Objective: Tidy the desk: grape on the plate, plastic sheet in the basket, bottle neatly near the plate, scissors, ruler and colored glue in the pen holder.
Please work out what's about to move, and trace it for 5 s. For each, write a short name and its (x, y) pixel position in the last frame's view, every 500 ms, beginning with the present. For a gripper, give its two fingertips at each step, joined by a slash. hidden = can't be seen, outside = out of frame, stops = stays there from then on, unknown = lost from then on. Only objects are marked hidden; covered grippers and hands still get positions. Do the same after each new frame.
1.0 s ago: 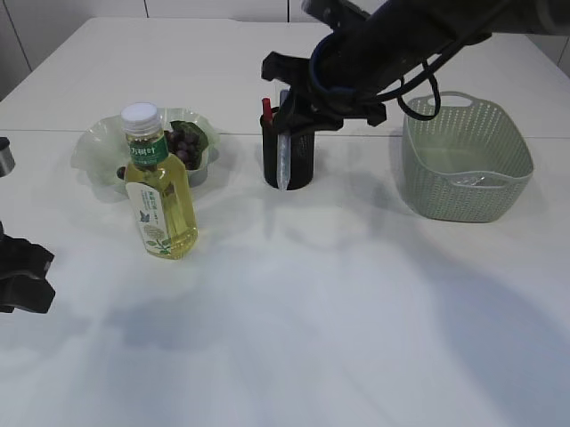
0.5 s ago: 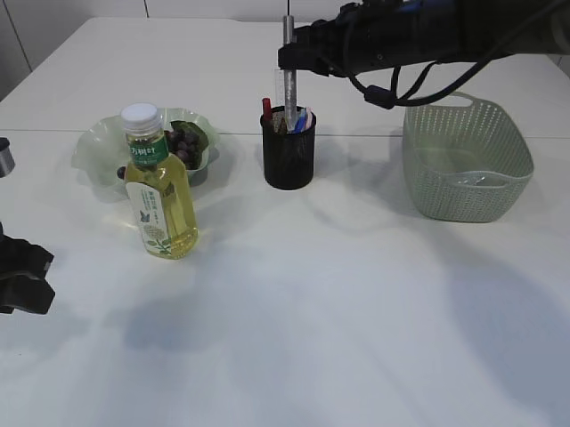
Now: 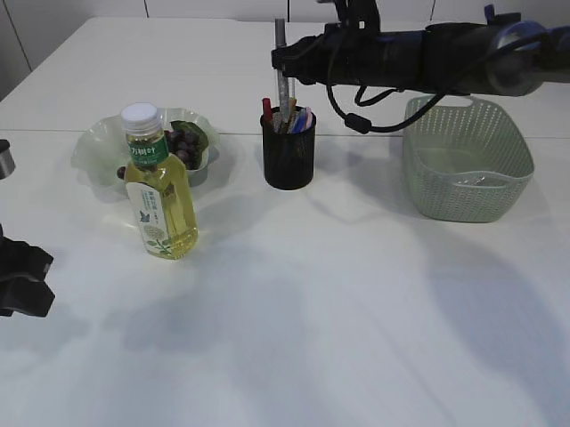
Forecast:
silver glitter glue stick: (282, 70) (282, 135) (282, 142) stops
robot's left gripper: (18, 305)/(46, 305) (17, 306)/(45, 307) (9, 325)/(38, 326) (20, 326)/(48, 325) outside outside outside stops
robot's right gripper: (277, 60)/(283, 58) (265, 84)/(284, 76) (280, 61)/(305, 64) (357, 101)/(386, 99) (404, 73)/(438, 68) outside outside outside outside outside outside

